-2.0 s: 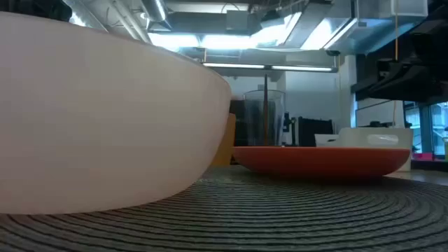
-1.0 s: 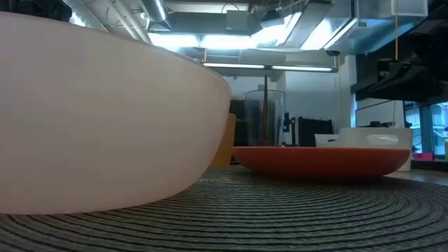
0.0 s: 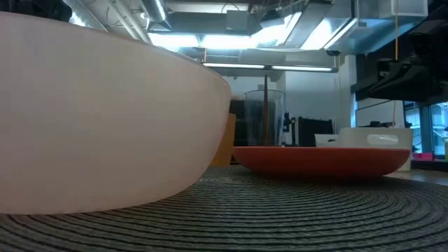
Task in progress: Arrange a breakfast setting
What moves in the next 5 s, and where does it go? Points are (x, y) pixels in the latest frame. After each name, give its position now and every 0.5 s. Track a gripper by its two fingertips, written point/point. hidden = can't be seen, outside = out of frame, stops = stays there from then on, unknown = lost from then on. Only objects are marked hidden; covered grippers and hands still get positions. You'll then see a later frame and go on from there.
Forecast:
robot's left gripper: (122, 47)/(121, 47) (121, 47)/(121, 47) (122, 48)/(121, 47) outside outside outside outside outside (143, 19)/(143, 19) (150, 41)/(154, 36) (150, 57)/(156, 51)
robot's right gripper: (370, 97)/(367, 97) (370, 97)/(367, 96) (362, 98)/(360, 97) (358, 17)/(357, 20) (361, 1)/(360, 4) outside outside outside outside outside outside

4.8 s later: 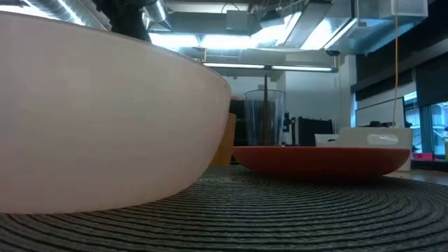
pink and white cereal bag: hidden hidden hidden hidden hidden (132, 105) (135, 98) (140, 95) (146, 92) (152, 90) (159, 88)
robot's left gripper: (148, 52)/(154, 46) (147, 54)/(154, 49) (145, 61)/(152, 52) (147, 58)/(150, 46) (150, 60)/(151, 54) (152, 58)/(152, 57) (157, 52)/(157, 52) (171, 41)/(171, 41) (169, 44)/(169, 44) (171, 44)/(175, 42) (175, 28)/(183, 19)

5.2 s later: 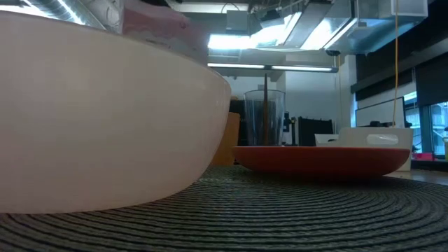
robot's left gripper: (173, 13)/(182, 3) (110, 23)/(121, 17) (106, 57)/(113, 47) (87, 119)/(94, 113) (76, 139)/(83, 134) (80, 146)/(98, 134) (103, 131)/(115, 123) (108, 141)/(120, 138) (119, 141)/(136, 140) (130, 137)/(148, 135) (136, 128)/(153, 124)
robot's right gripper: outside outside outside outside outside outside outside outside outside outside outside/(272, 1)

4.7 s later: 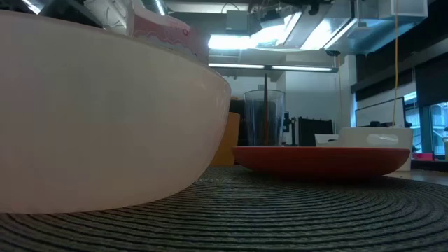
pink and white cereal bag: (161, 92) (161, 92) (162, 92) (162, 92) (160, 90) (153, 49) (147, 8) hidden hidden hidden (146, 0)
robot's left gripper: (134, 130)/(154, 125) (138, 129)/(151, 126) (139, 132)/(151, 128) (140, 131)/(149, 129) (134, 125)/(142, 122) (124, 101)/(130, 95) (124, 3)/outside outside outside outside outside
robot's right gripper: outside outside/(272, 1) (270, 2)/(271, 3) (270, 2)/(271, 3) (270, 2)/(271, 3) (270, 2)/(271, 3) (275, 2)/(276, 3) outside/(278, 0) outside outside outside

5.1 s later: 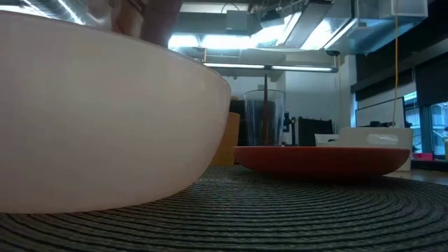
pink and white cereal bag: (146, 0) (142, 4) (139, 8) (136, 11) (125, 15) (121, 20) (128, 24) (132, 23) (134, 21) (129, 21) (124, 21)
robot's left gripper: outside (120, 17)/(102, 19) (131, 25)/(113, 28) (133, 13)/(115, 19) (141, 9)/(124, 17) outside/(126, 4) outside outside outside outside outside
robot's right gripper: outside outside outside outside outside outside outside outside outside (270, 2)/(270, 3) (270, 6)/(270, 7)

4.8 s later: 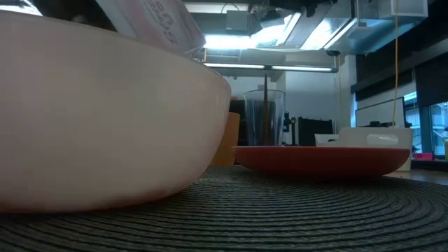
pink and white cereal bag: (125, 21) (123, 21) (121, 21) (123, 20) (129, 17) (125, 20) (126, 21) (125, 23) (118, 23) (111, 24) (119, 21)
robot's right gripper: (270, 4)/(270, 5) (270, 6)/(270, 7) (270, 7)/(270, 8) (270, 8)/(271, 9) (270, 10)/(271, 11) (270, 12)/(271, 13) (270, 12)/(271, 13) (270, 12)/(271, 13) (271, 15)/(271, 16) (272, 18)/(272, 19) (272, 19)/(272, 20)

